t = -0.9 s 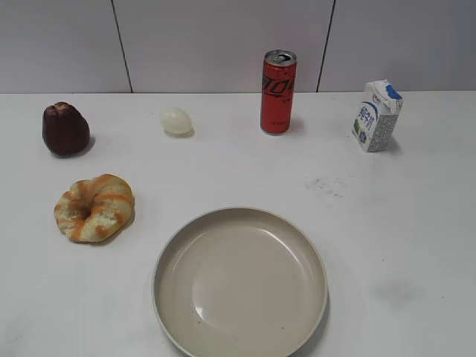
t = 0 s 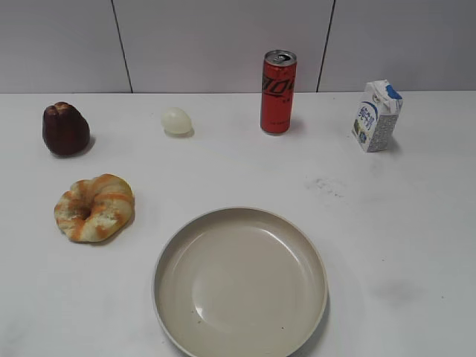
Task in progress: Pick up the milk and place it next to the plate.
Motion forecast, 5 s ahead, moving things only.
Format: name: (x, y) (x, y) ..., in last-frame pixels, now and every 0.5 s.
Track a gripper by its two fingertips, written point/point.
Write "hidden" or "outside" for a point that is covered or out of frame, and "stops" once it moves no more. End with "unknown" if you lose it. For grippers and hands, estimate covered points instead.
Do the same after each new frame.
white and blue milk carton: (377, 117) (377, 117) (377, 117) (377, 117) (378, 118) (378, 118) (388, 105) (393, 108) (381, 179) (367, 225) (363, 231)
robot's right gripper: outside outside (432, 49)/outside (386, 68)/(422, 63) (364, 106)/(396, 101) (365, 115)/(387, 112) (375, 109)/(391, 106) (387, 95)/(406, 91) (358, 172)/(379, 166) (356, 221)/(378, 215) (339, 205)/(379, 192)

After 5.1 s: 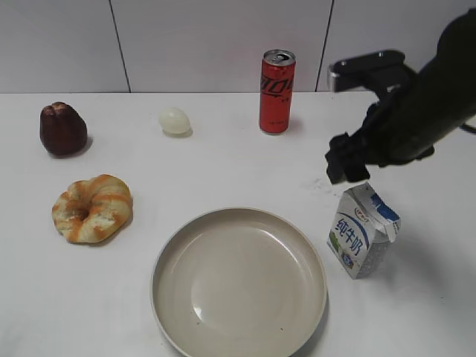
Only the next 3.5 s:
robot's right gripper: (335, 176)/(376, 162) (385, 78)/(425, 71) (417, 65)/(456, 61) outside outside outside outside outside

